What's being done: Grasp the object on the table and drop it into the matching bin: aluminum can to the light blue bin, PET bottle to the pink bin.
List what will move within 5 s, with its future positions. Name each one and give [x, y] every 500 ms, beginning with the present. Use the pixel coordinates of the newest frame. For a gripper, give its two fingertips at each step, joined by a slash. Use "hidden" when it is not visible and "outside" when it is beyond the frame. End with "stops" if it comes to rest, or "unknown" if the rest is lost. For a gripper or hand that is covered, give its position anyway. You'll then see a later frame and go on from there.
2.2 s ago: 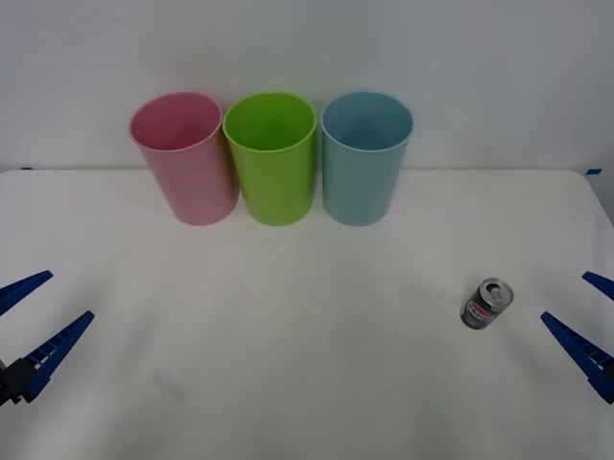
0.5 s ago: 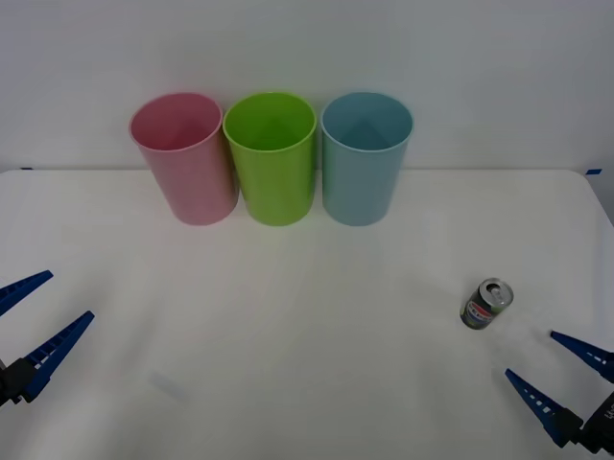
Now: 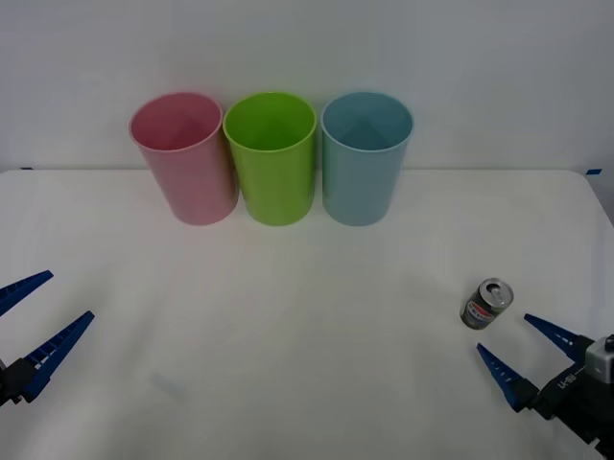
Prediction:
black Pepsi can: [486, 304] [486, 304] [486, 304] [486, 304] [484, 305] [482, 299] [481, 285] [480, 271] [474, 234] [465, 186] [445, 132]
robot's right gripper: [484, 346]/[527, 318] [469, 326]/[514, 303] [457, 312]/[503, 292] [449, 306]/[496, 287] [450, 304]/[492, 287] [468, 297]/[474, 295] [462, 292]/[465, 290] [461, 263]/[464, 261] [459, 229]/[462, 228] [450, 183]/[453, 181] [426, 118]/[429, 117]

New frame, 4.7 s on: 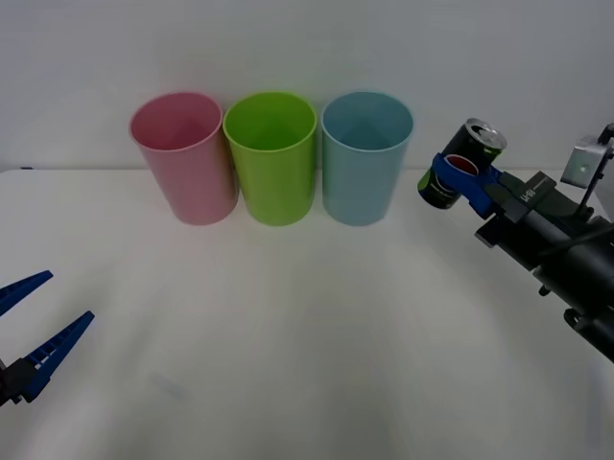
black Pepsi can: [461, 164] [431, 115] [402, 85] [379, 82] [367, 131] hidden hidden hidden hidden hidden hidden
robot's right gripper: [441, 151]/[444, 149] [410, 93]/[414, 92] [383, 58]/[386, 58] [369, 53]/[372, 53] [357, 56]/[383, 54] [346, 60]/[401, 53] [364, 83]/[418, 69] [401, 138]/[454, 116] [442, 197]/[493, 166] [478, 251]/[526, 210] [507, 290]/[550, 243]

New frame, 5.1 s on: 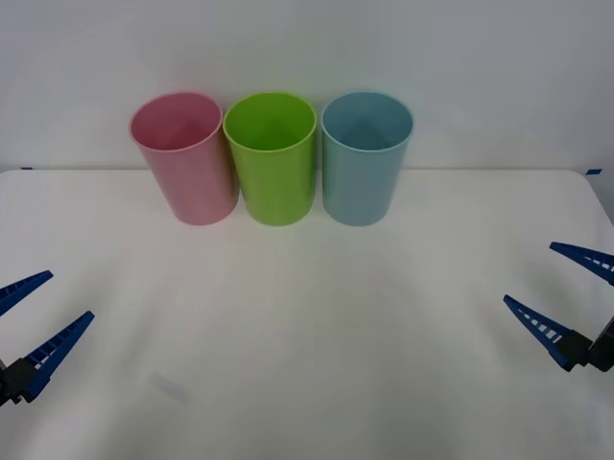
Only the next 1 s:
robot's right gripper: [511, 293]/[553, 246] [535, 320]/[579, 273] [538, 340]/[580, 295]

